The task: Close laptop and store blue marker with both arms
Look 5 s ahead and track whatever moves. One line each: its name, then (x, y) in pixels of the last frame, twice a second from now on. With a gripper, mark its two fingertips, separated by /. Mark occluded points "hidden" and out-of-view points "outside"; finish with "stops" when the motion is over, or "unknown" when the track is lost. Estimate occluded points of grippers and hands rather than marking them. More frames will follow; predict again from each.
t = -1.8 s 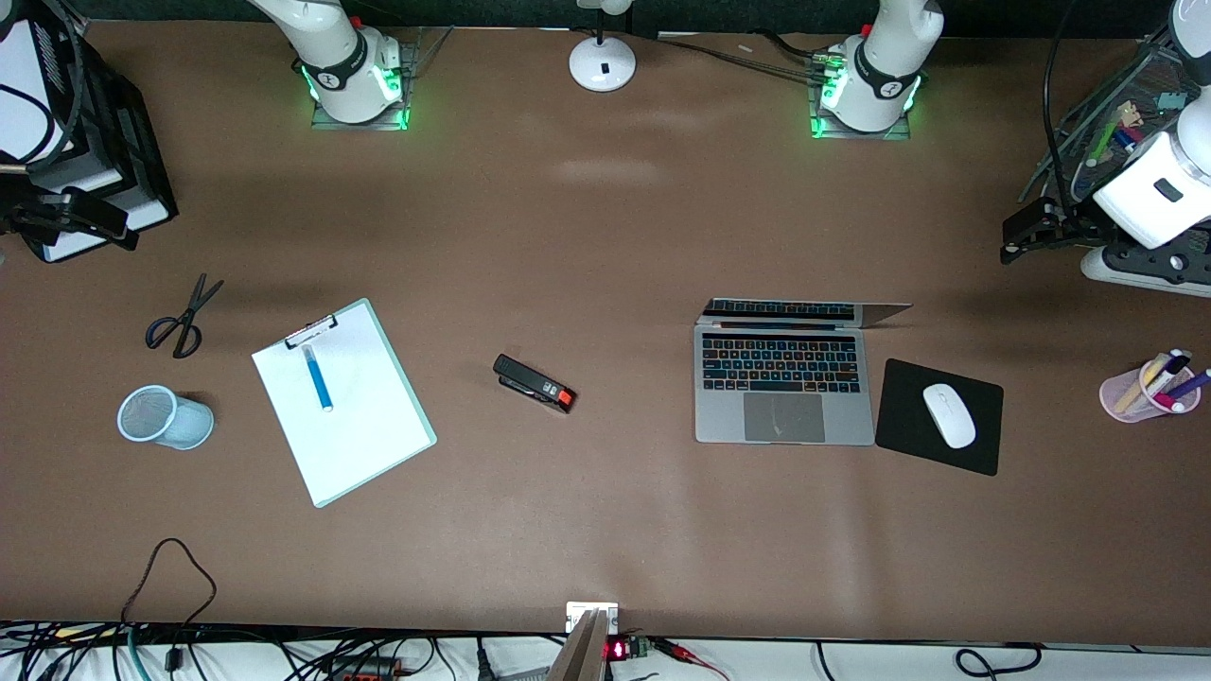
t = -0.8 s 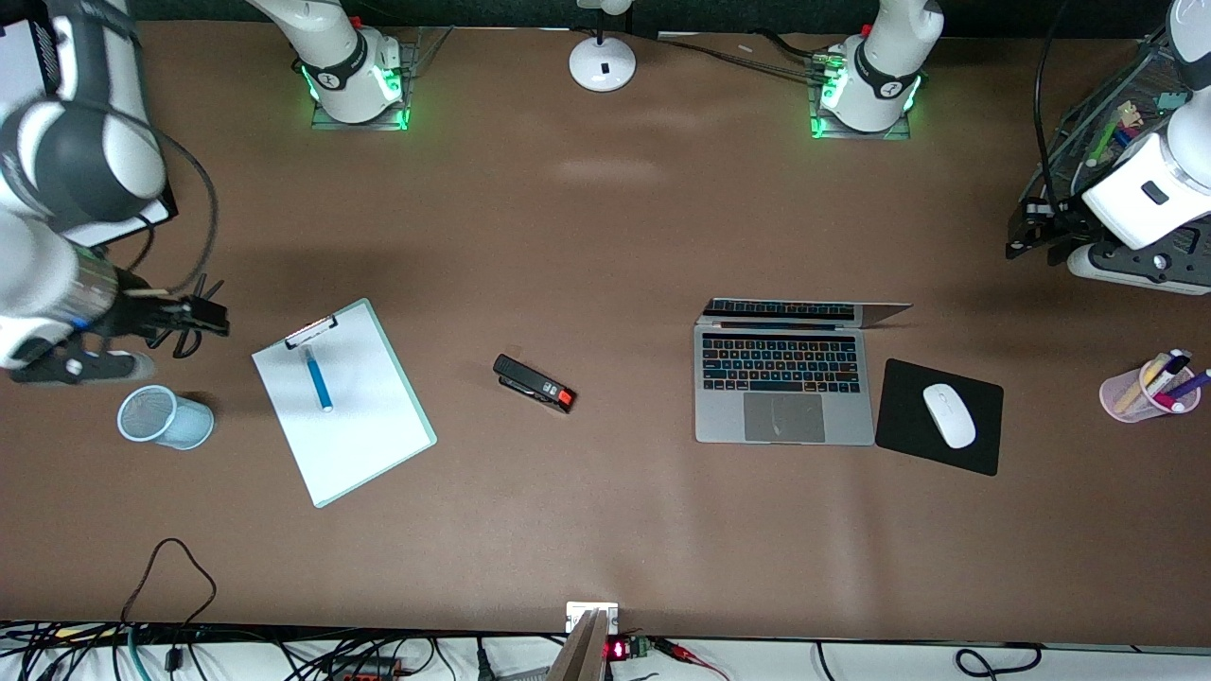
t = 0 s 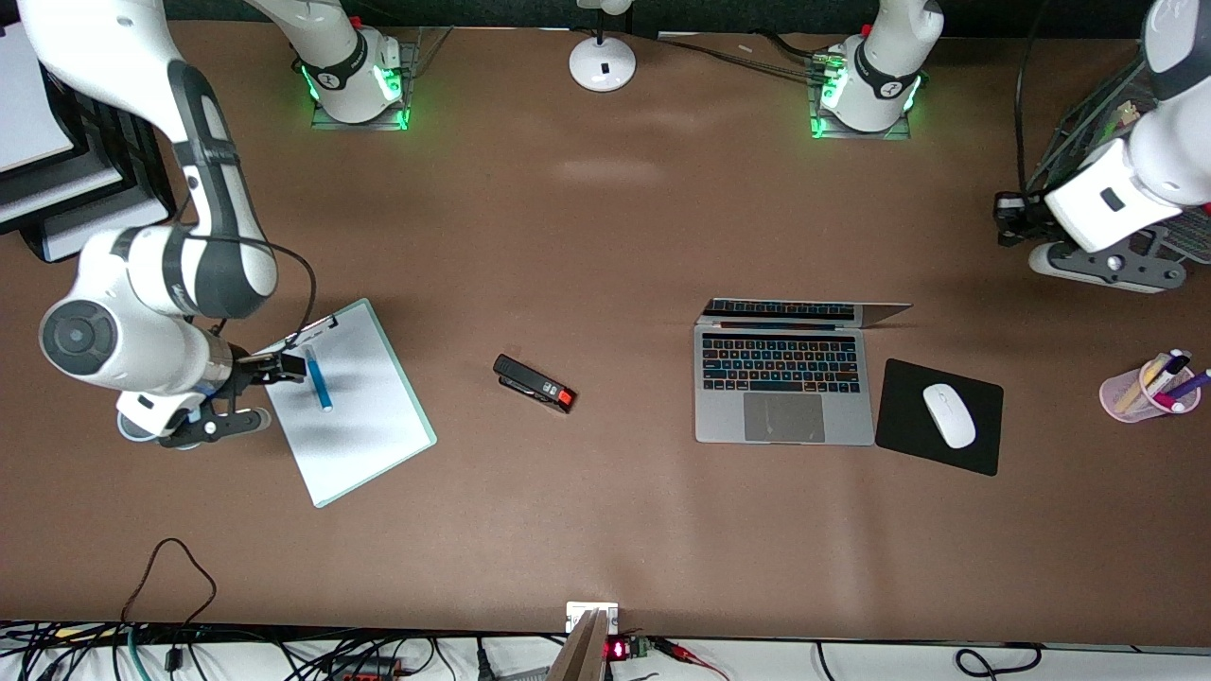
robot's left gripper: (999, 239)/(1000, 239) (923, 209)/(924, 209) (851, 234)/(852, 234) (831, 262)/(831, 262) (814, 296)/(814, 296) (820, 312)/(820, 312) (807, 340)/(808, 340) (802, 374)/(802, 374) (792, 415)/(793, 415) (779, 425)/(780, 425) (776, 425)/(776, 425)
robot's right gripper: (241, 391)/(298, 378) (263, 413)/(316, 396) (280, 421)/(329, 405) (298, 411)/(336, 397) (306, 410)/(335, 399) (311, 409)/(334, 401) (314, 408)/(333, 401) (317, 407)/(331, 402) (320, 406)/(329, 403) (316, 415)/(325, 412) (290, 428)/(301, 423)

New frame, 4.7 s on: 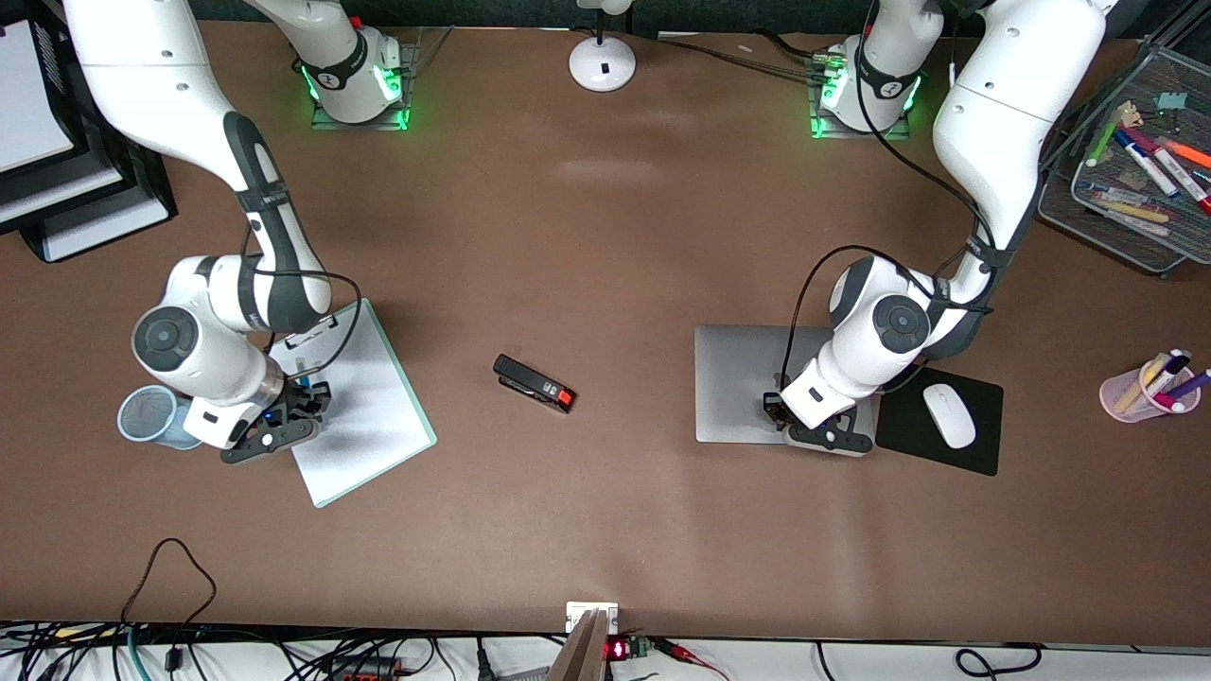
blue marker: (307, 382) hidden hidden hidden (125, 386) (120, 370) (131, 381) (134, 388) (138, 396) (144, 404) (153, 410)
robot's left gripper: (777, 425)/(778, 425) (774, 425)/(775, 425) (771, 426)/(782, 428) (778, 417)/(825, 424) (808, 382)/(867, 390) (836, 343)/(900, 351) (893, 292)/(963, 305) (962, 259)/(1036, 272) (970, 263)/(1043, 274) stops
robot's right gripper: (307, 422)/(317, 419) (272, 429)/(283, 423) (238, 418)/(248, 409) (193, 419)/(202, 409) (158, 408)/(165, 396) (148, 381)/(153, 369) (158, 389)/(162, 378) (154, 394)/(158, 383) (151, 402)/(155, 390) (152, 411)/(157, 400) (158, 420)/(162, 409)

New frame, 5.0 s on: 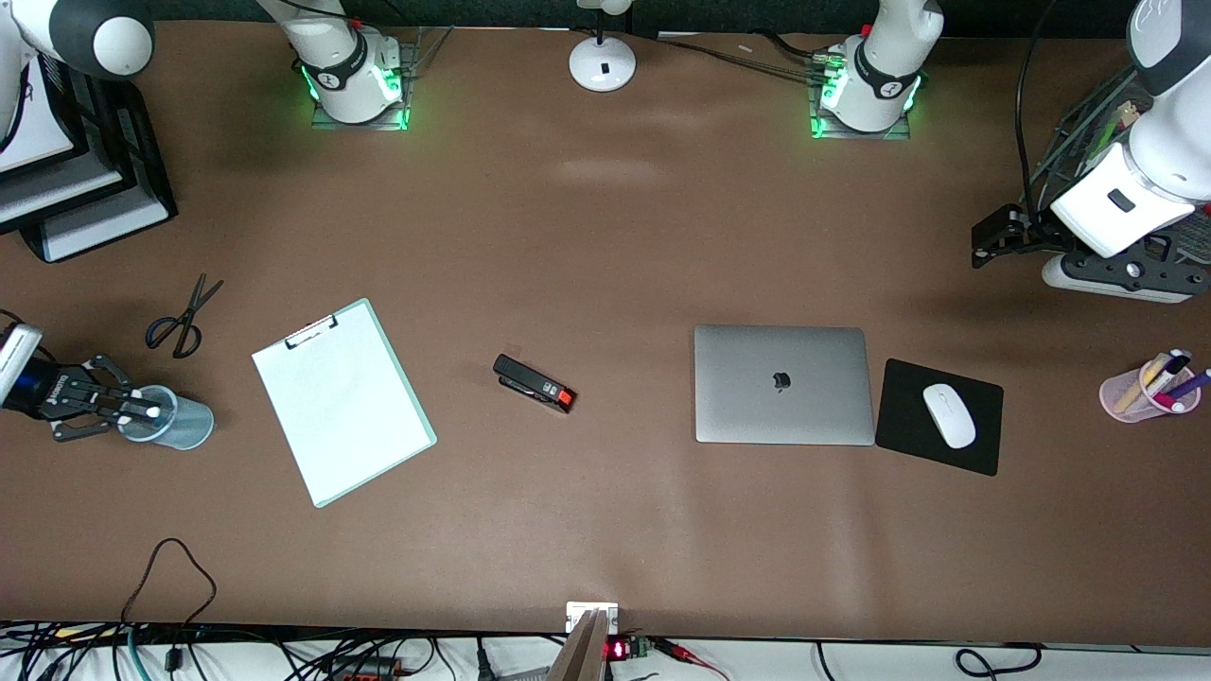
robot's right gripper: (158, 420)/(163, 409) (163, 427)/(168, 416) (168, 426)/(172, 416) (160, 429)/(174, 397) (117, 417)/(137, 361) (90, 403)/(108, 341) (112, 395)/(134, 331) (168, 406)/(203, 345) (196, 358)/(251, 315) (173, 312)/(238, 300) (64, 299)/(134, 302)

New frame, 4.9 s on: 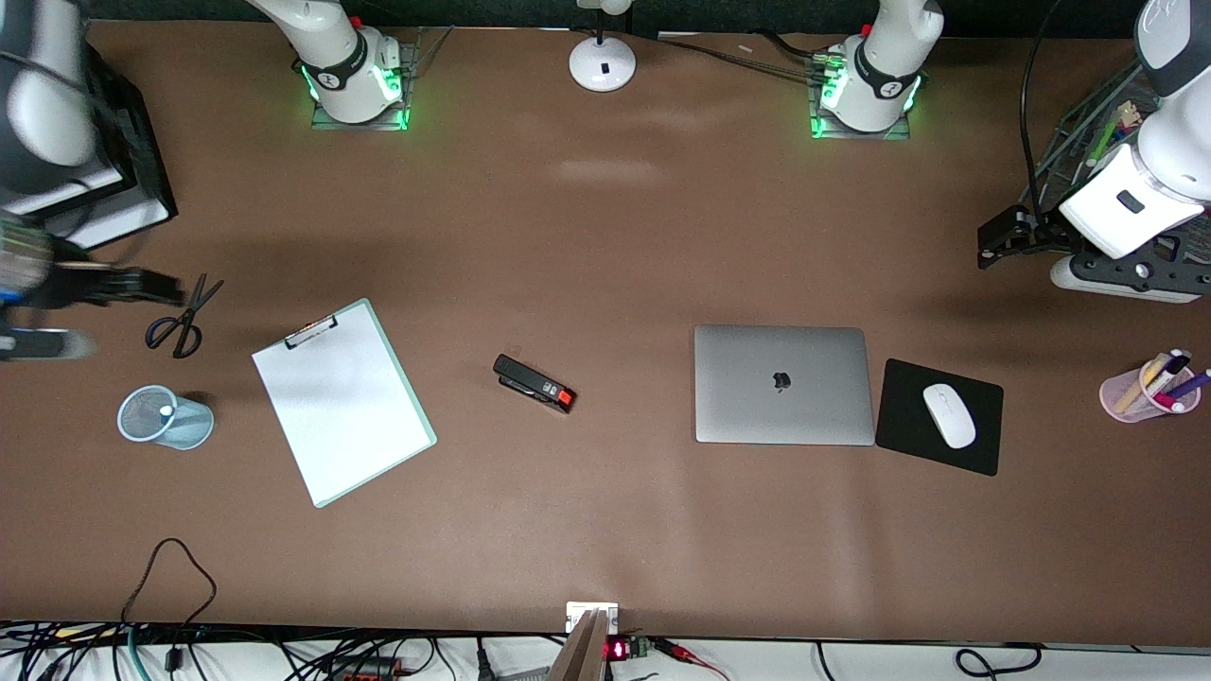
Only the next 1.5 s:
robot's right gripper: (107, 300)/(176, 300) (53, 278)/(124, 280) (62, 280)/(133, 281) (56, 252)/(127, 256)

